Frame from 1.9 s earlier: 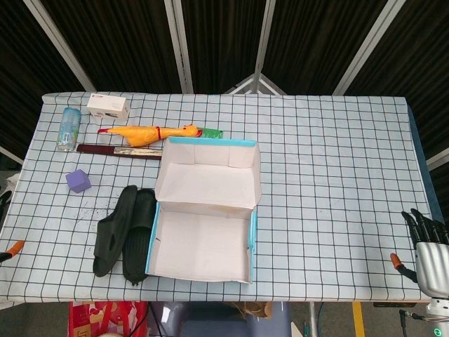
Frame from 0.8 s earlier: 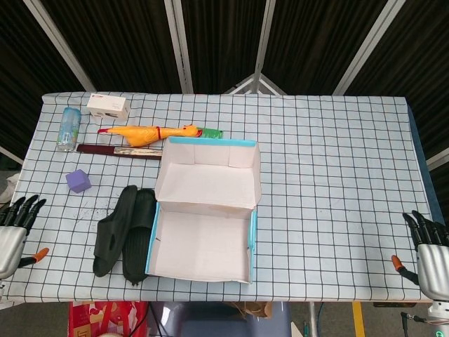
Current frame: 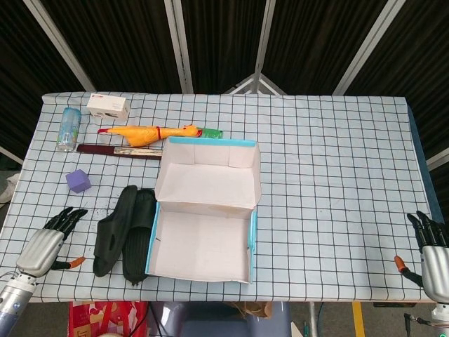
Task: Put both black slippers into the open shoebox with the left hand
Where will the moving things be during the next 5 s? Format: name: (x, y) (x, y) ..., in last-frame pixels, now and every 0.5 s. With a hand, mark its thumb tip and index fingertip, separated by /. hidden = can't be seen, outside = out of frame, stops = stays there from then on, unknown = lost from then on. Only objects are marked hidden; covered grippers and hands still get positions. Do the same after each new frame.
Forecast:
black slipper: (114, 232) (114, 232) (114, 232) (114, 232) (114, 231) (112, 230) (112, 228) (104, 224) (89, 206) (145, 197) (192, 212)
left robot hand: (84, 258)/(87, 211) (86, 260)/(85, 213) (98, 260)/(93, 214) (100, 259)/(98, 216) (100, 258)/(102, 218) (98, 257)/(100, 220) (94, 255)/(99, 218) (86, 251)/(91, 214) (65, 238)/(74, 204) (107, 216)/(147, 205) (161, 217)/(203, 231)

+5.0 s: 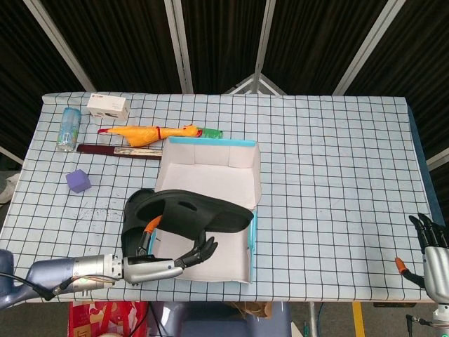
black slipper: (192, 212) (201, 214) (184, 214) (192, 219) (198, 219) (198, 217) (200, 217) stops
left robot hand: (161, 217)/(203, 231) (166, 218)/(208, 232) (145, 218)/(183, 230) (154, 222)/(190, 233) (160, 221)/(194, 232) (163, 220)/(197, 231) (166, 219)/(200, 230) (168, 220)/(203, 231) (170, 222)/(204, 232) stops

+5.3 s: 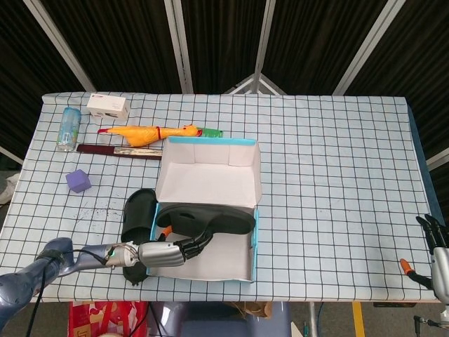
left robot hand: (172, 227)/(207, 231) (170, 232)/(208, 233) (169, 230)/(205, 227) (170, 229)/(207, 228) (173, 226)/(210, 229) (173, 226)/(211, 232) (162, 221)/(198, 220) (118, 216)/(143, 199) (90, 223)/(102, 186) (103, 226)/(107, 183) (122, 227)/(125, 185)

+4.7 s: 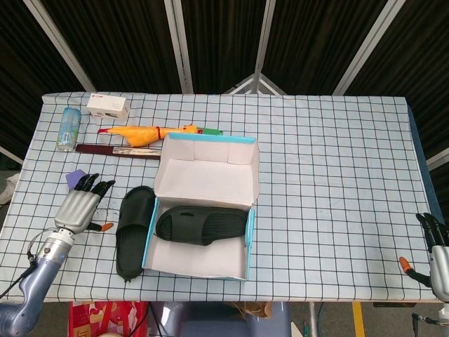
black slipper: (134, 232) (134, 232) (134, 233) (133, 234) (133, 235) (130, 230) (122, 220) (135, 200) (170, 210) (193, 224) (200, 234)
left robot hand: (113, 224)/(114, 181) (126, 228)/(130, 187) (132, 229)/(134, 190) (136, 228)/(139, 194) (136, 227)/(139, 195) (132, 221)/(138, 190) (121, 214)/(126, 180) (133, 206)/(150, 171) (177, 220)/(207, 198) (204, 234)/(239, 220) (212, 243)/(246, 232)

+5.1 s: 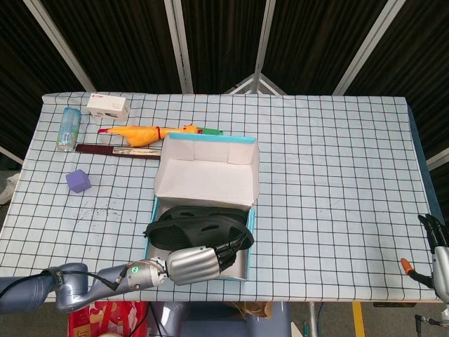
black slipper: (200, 236) (203, 244) (201, 247) (198, 248) (196, 251) (193, 252) (191, 249) stops
left robot hand: (213, 244)/(246, 234) (214, 250)/(248, 241) (211, 252)/(245, 244) (210, 251)/(242, 243) (210, 253)/(241, 246) (210, 252)/(240, 246) (210, 248)/(238, 242) (209, 246)/(237, 240) (204, 243)/(234, 236) (180, 237)/(214, 224) (154, 230)/(187, 209)

